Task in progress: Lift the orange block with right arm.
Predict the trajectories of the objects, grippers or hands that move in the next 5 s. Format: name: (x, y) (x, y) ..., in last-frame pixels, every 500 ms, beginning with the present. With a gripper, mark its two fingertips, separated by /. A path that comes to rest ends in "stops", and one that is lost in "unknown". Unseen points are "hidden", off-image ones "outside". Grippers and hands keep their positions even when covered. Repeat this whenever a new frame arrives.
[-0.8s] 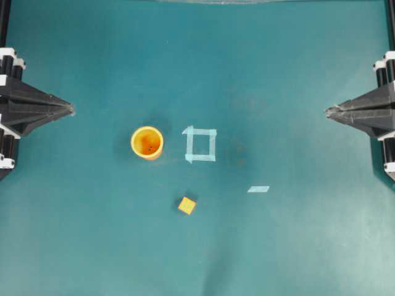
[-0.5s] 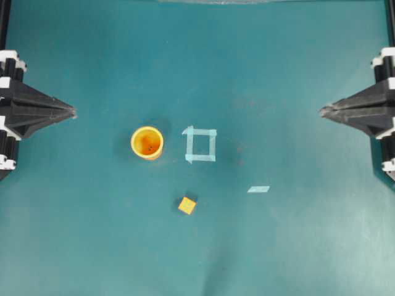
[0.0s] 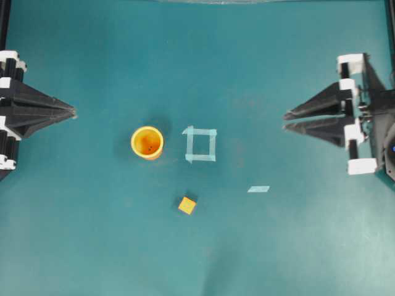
robot's right gripper: (288, 139)/(286, 108) (254, 166)/(251, 124) (221, 184)/(227, 145) (196, 202)/(211, 164) (188, 219)/(204, 182) (183, 216)/(201, 181) (173, 226)/(190, 192) (178, 219)/(194, 184) (177, 220)/(193, 185) (179, 217)/(191, 189) (180, 215)/(192, 190)

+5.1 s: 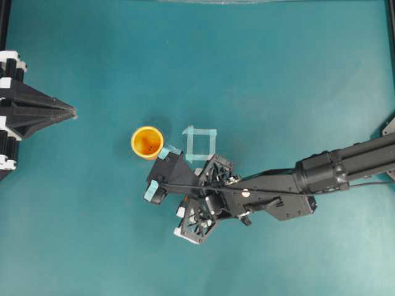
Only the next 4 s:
orange block: (191, 202) (193, 192) (192, 184) (188, 181) (191, 178) stops
robot's right gripper: (182, 214)/(194, 189) (184, 209)/(197, 181) (179, 203)/(194, 173) (175, 199)/(193, 169) (177, 197)/(195, 166) stops

